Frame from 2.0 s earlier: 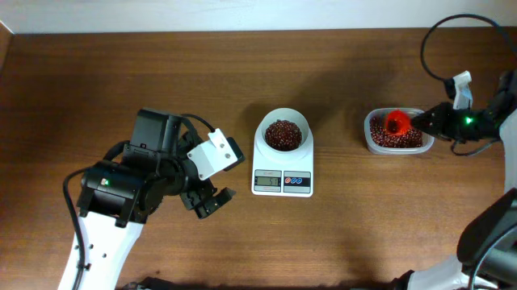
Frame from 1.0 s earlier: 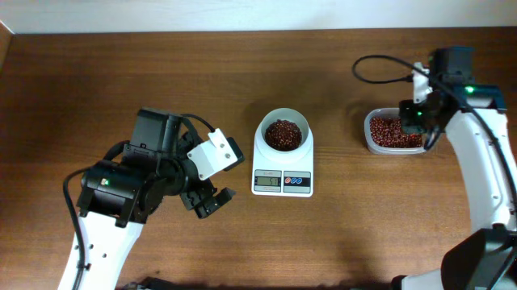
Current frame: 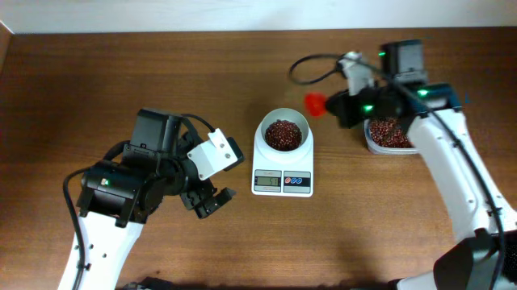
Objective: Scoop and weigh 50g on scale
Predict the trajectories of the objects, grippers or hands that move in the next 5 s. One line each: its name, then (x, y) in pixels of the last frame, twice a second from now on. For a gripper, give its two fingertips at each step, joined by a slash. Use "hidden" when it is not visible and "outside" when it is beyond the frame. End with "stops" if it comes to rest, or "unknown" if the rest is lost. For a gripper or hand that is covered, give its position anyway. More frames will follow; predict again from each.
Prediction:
red measuring scoop: (327, 105) (301, 120) (301, 121) (299, 123) (291, 127) (294, 127) (297, 127) (303, 125) (342, 118) (418, 129) (399, 143)
robot's right gripper: (326, 105)/(326, 105) (299, 119)/(299, 119) (298, 123)/(298, 123) (295, 124)/(295, 124) (288, 129)/(288, 129) (293, 127)/(293, 127) (296, 125)/(297, 125) (299, 125)/(299, 125) (343, 116)/(344, 116) (414, 127)/(414, 127) (415, 116)/(416, 116)

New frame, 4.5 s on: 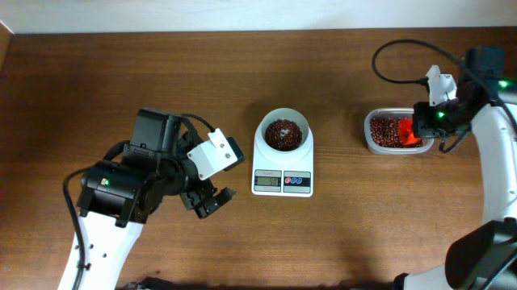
red measuring scoop: (418, 129) (399, 143) (380, 157) (361, 171) (352, 191) (343, 210) (377, 201) (384, 201) (385, 201) stops
robot's right gripper: (414, 127)/(414, 127) (415, 116)/(416, 116) (398, 120)/(398, 120) (360, 168)/(360, 168) (339, 205)/(339, 206) (344, 216)/(344, 216) (382, 202)/(382, 202) (389, 204)/(392, 209) (395, 188)/(410, 207) (425, 176)/(450, 199) (401, 177)/(425, 183)

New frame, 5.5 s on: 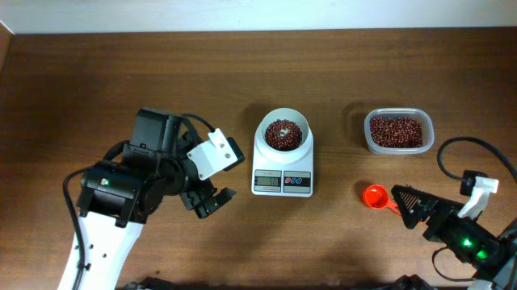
robot's right gripper: (395, 188)/(421, 195) (397, 195)/(426, 209) (390, 215)/(429, 225) (383, 226)/(435, 231) (411, 197)/(461, 201) (414, 191)/(465, 194) (411, 191)/(462, 193) (403, 192)/(452, 190) (400, 194)/(448, 192) (395, 194)/(441, 191) (376, 193)/(421, 182)

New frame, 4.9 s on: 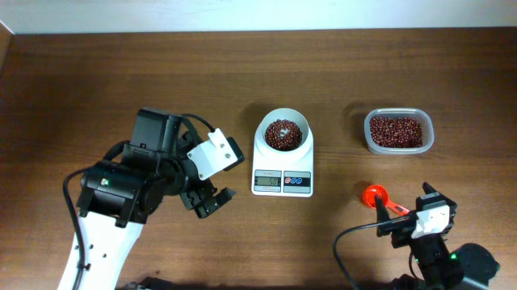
robot's left gripper: (211, 153)/(233, 194) (211, 153)/(233, 194) (211, 153)/(233, 194) (211, 153)/(233, 194) (211, 153)/(233, 194) (211, 153)/(233, 194) (211, 153)/(233, 194) (195, 151)/(222, 191) (151, 191)/(195, 234) (135, 233)/(187, 270) (149, 283)/outside
robot's right gripper: (377, 195)/(422, 183) (371, 183)/(414, 176) (375, 177)/(418, 175) stops

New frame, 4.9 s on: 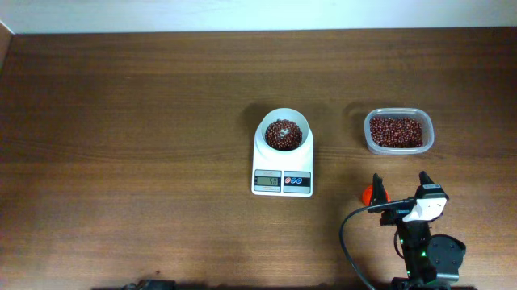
robot's left gripper: (150, 280)/outside outside outside (136, 288)/outside (158, 187)/(205, 214) (154, 166)/(201, 180) (146, 167)/(192, 173) (152, 174)/(195, 180) (147, 175)/(190, 178) stops

